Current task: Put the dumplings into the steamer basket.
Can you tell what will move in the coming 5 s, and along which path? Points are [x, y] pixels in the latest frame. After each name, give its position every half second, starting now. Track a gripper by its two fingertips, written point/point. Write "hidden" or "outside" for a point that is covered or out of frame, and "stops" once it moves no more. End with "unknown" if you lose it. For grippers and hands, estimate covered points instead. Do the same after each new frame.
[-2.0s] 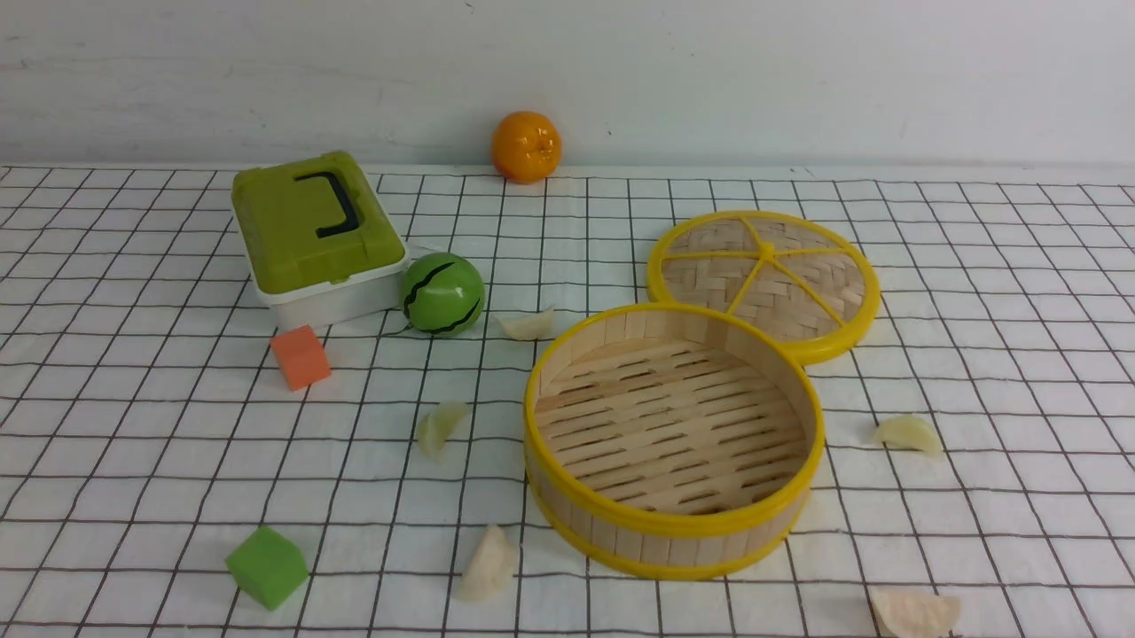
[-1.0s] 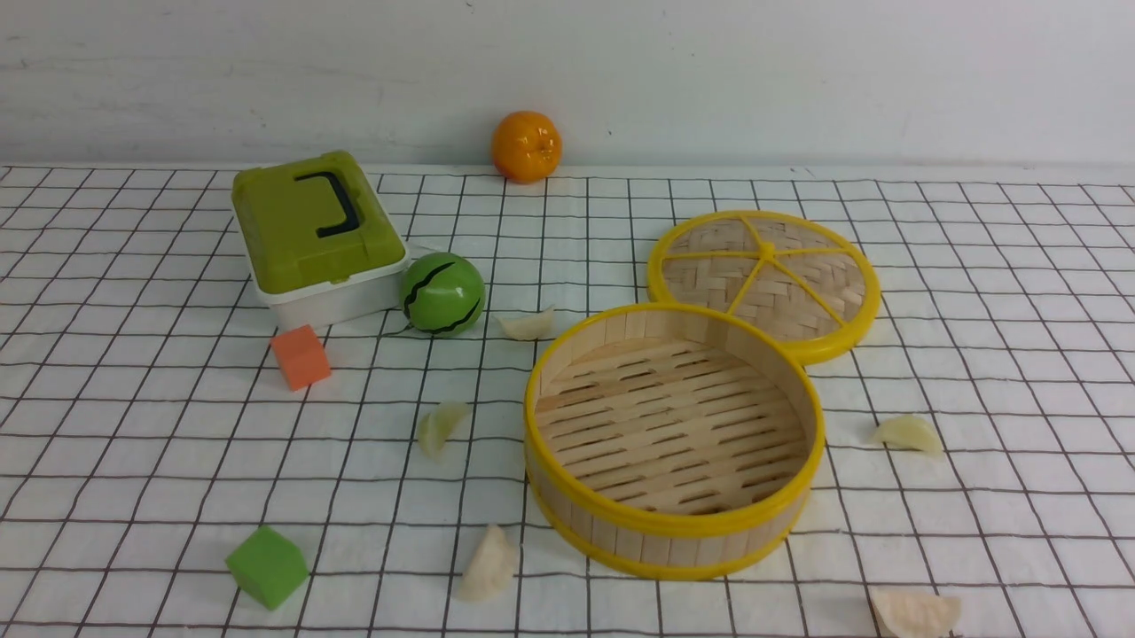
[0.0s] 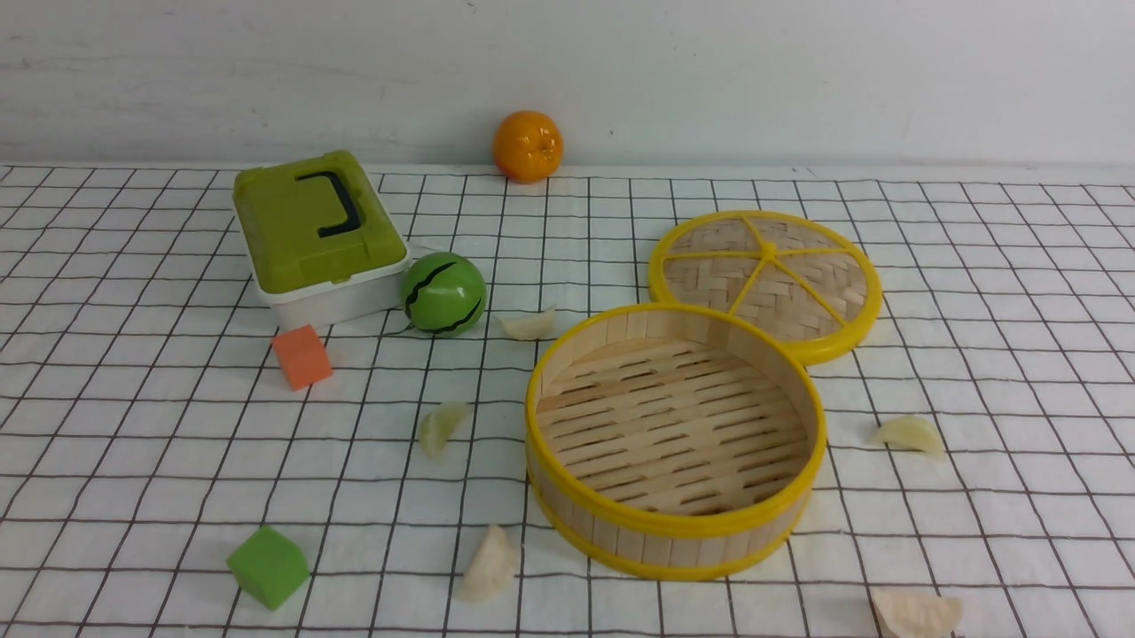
white dumpling: [527, 326] [527, 326] [527, 326] [527, 326] [527, 326] [527, 326] [527, 326] [527, 326] [527, 326] [522, 320] [498, 291]
robot's left gripper: outside outside outside [46, 618]/[24, 584] outside/[8, 376] [173, 381]/[195, 384] [392, 197]/[429, 201] [472, 237]/[504, 249] [504, 279]/[550, 299] [518, 314]/[561, 334] [498, 309]/[524, 318]
robot's right gripper: outside outside outside outside outside [1133, 344]/[1133, 344] [1007, 524]/[1007, 524] [1005, 615]/[1005, 614] [1005, 622]/[1007, 620] [1015, 623]/[1017, 620] [1012, 634]/[1014, 631]

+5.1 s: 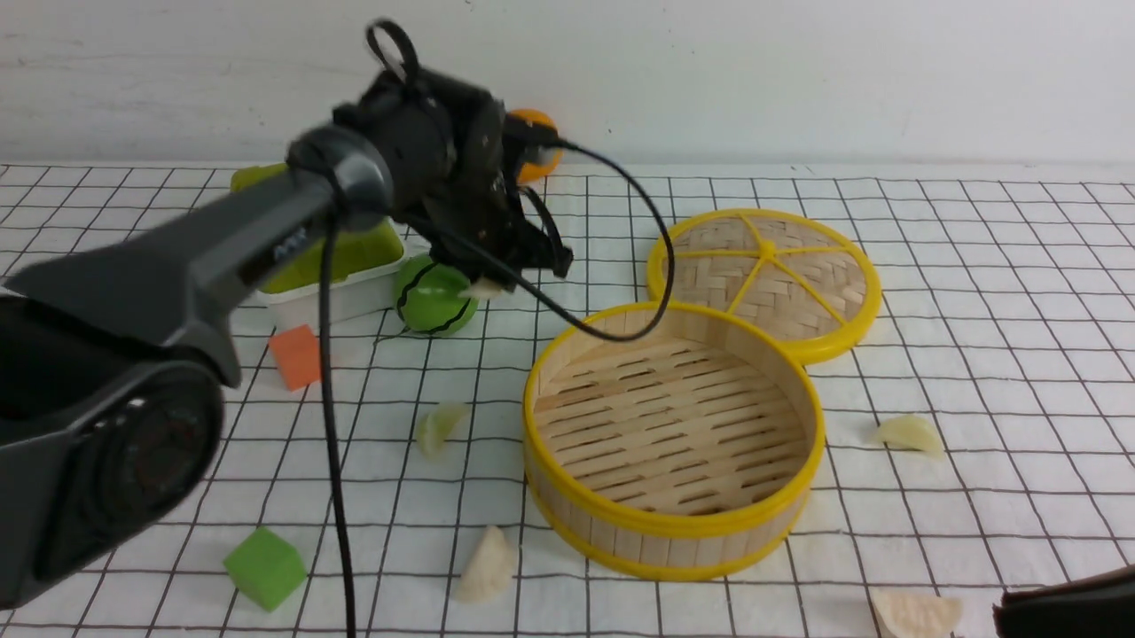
white dumpling: [493, 285] [546, 230] [711, 369] [709, 406] [708, 415] [709, 403] stops
pale green dumpling: [440, 427] [440, 427] [440, 427] [440, 427] [440, 427] [440, 427] [440, 427] [438, 427] [437, 417] [481, 367] [653, 344]
robot's left gripper: [489, 270]/[515, 280] [562, 224]/[597, 229] [705, 353]/[741, 360] [703, 404]/[742, 408] [639, 304]/[704, 319] [499, 285]/[577, 306] [300, 405]/[373, 412] [382, 430]/[442, 438] [418, 431]/[465, 437] [449, 324]/[477, 326] [645, 342]/[674, 343]
robot's right gripper: [1012, 635]/[1014, 631] [1003, 617]/[1006, 613] outside outside outside outside outside outside outside outside outside

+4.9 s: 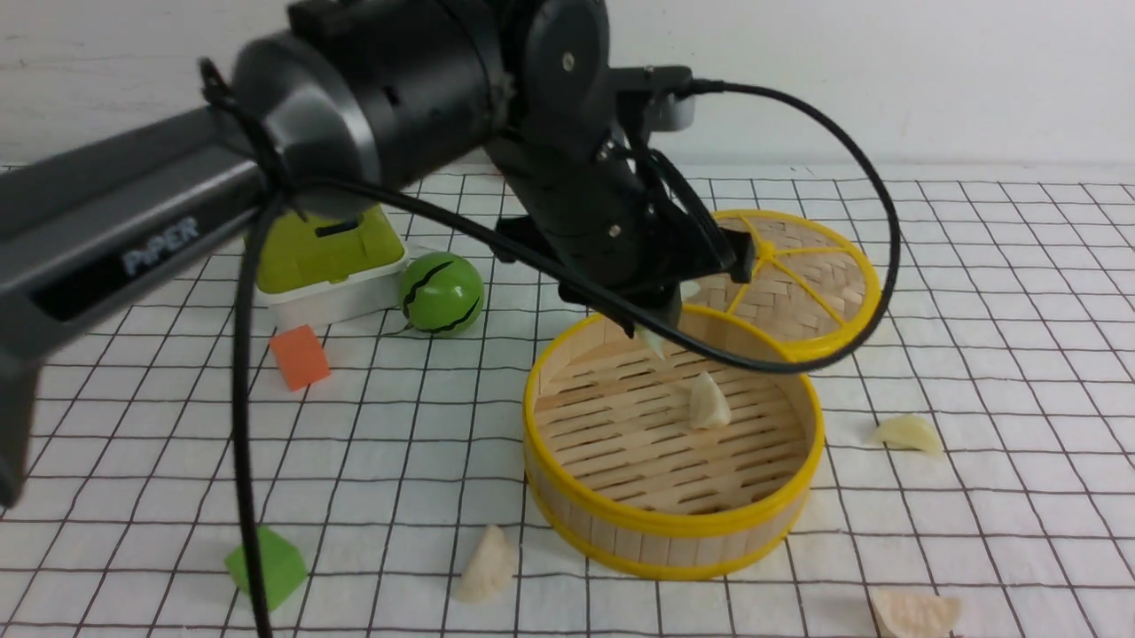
pale green dumpling: [651, 330] [661, 402] [666, 414] stops
robot's left gripper: [636, 316]/[666, 319] [653, 414]/[679, 412] [639, 412]/[691, 408] [565, 261]/[636, 272] [395, 374]/[474, 393] [394, 541]/[463, 549] [441, 564]/[502, 581] [457, 576]/[488, 586] [494, 409]/[520, 414] [603, 394]/[628, 394] [608, 415]/[631, 415]

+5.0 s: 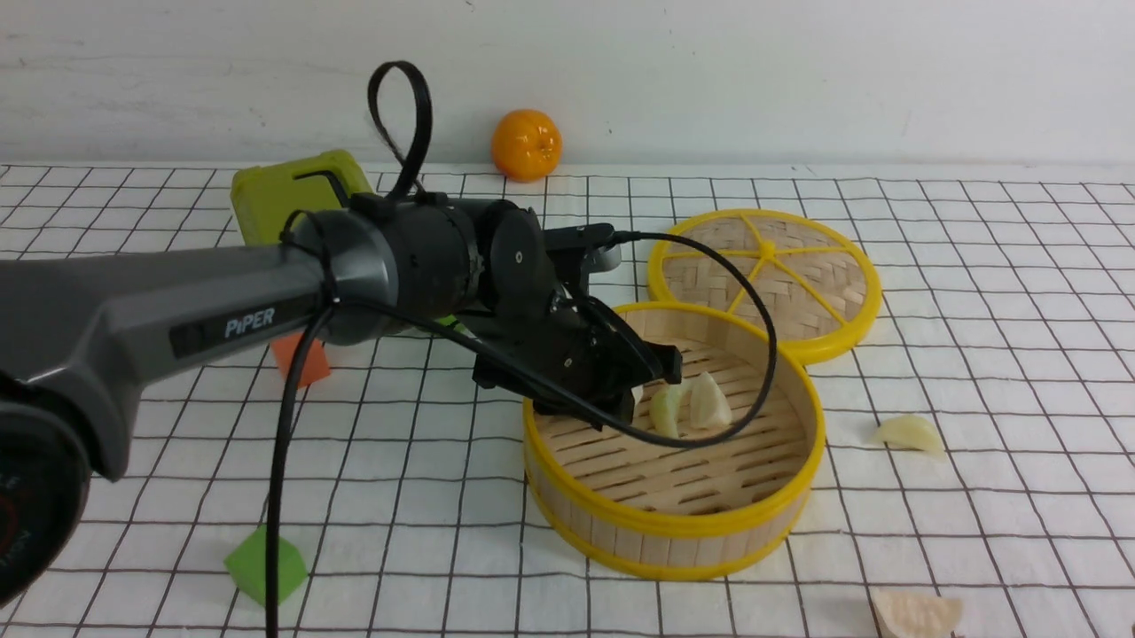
pale green dumpling: hidden hidden hidden hidden hidden hidden hidden hidden [695, 464] [636, 459] [621, 455]
robot's left gripper: [608, 415]/[631, 415] [574, 421]/[627, 423] [412, 266]/[450, 274] [134, 606]/[157, 616] outside outside outside outside outside outside outside
robot's right gripper: outside outside [1068, 586]/[1076, 571] [897, 587]/[897, 585] [787, 621]/[785, 615] outside outside outside/[667, 633] [650, 467]/[678, 445] [606, 458]/[646, 437] [635, 433]/[688, 398]

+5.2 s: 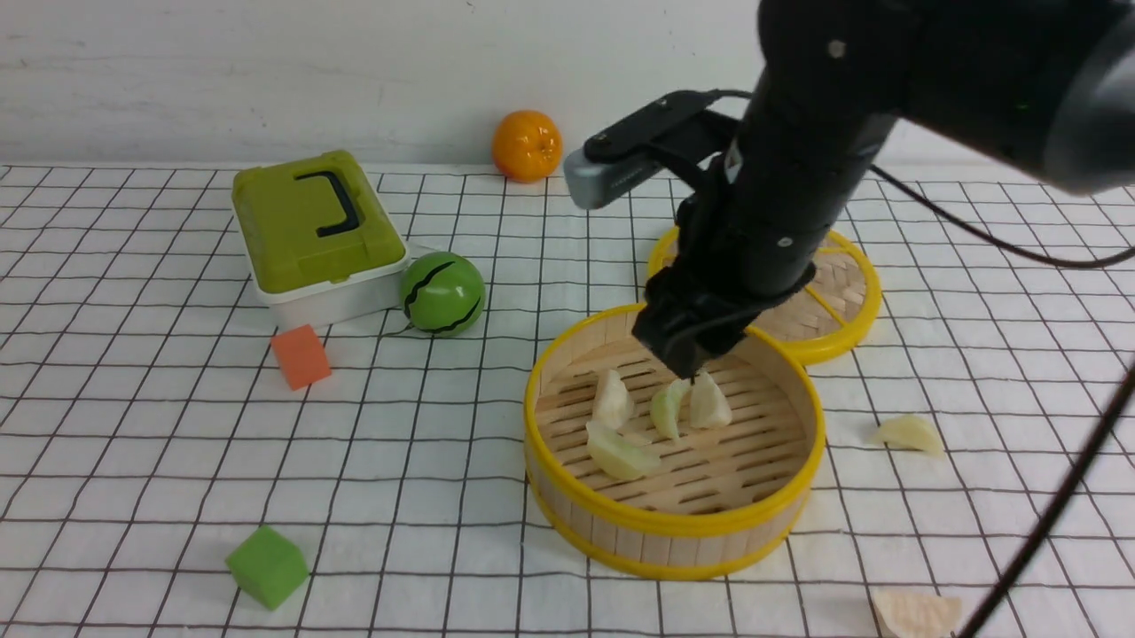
white dumpling: [915, 613] [915, 613] [915, 613] [915, 613] hidden hidden [733, 458] [719, 466] stops
robot's right gripper: [678, 365]/[723, 328] [884, 581]/[913, 533] [919, 630]/[940, 585] [880, 619]/[892, 569] outside/[899, 602] [860, 554]/[882, 520] [684, 453]/[719, 433] [680, 473]/[733, 448] [805, 352]/[876, 329] [935, 418]/[994, 394] [883, 455]/[929, 427]

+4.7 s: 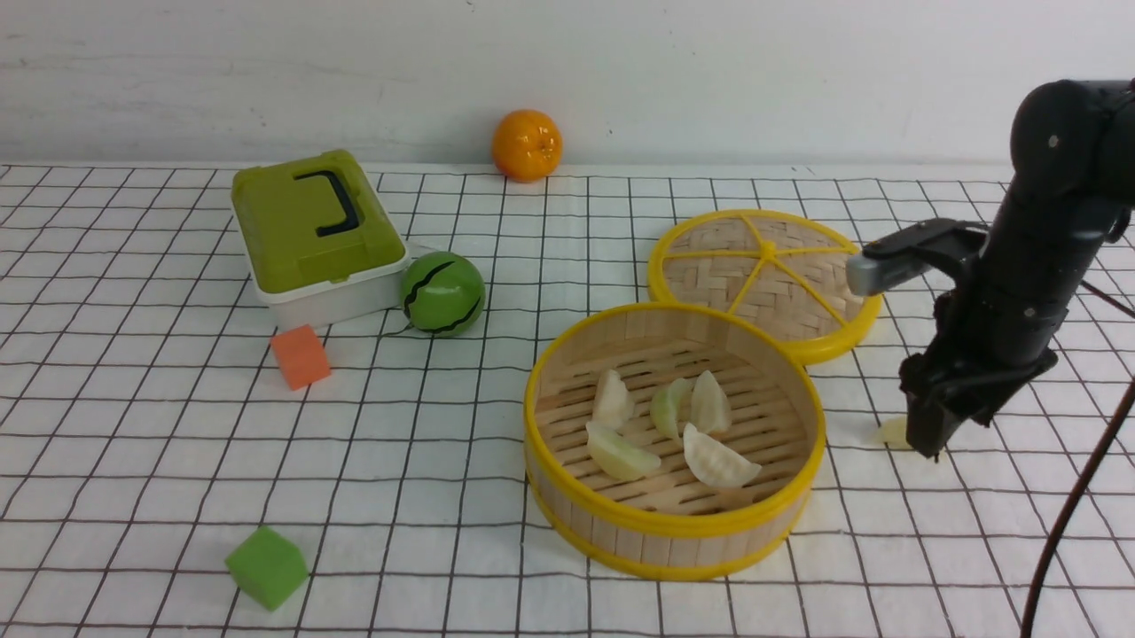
pale green dumpling: [908, 434] [912, 438] [890, 351] [809, 412] [768, 432] [765, 405] [764, 393] stops
robot's right gripper: [919, 445]/[969, 416] [885, 456]/[922, 432] [872, 366]/[897, 356] [738, 425]/[762, 412] [738, 453]/[783, 434] [746, 325]/[799, 308] [953, 413]/[954, 413] outside outside outside outside

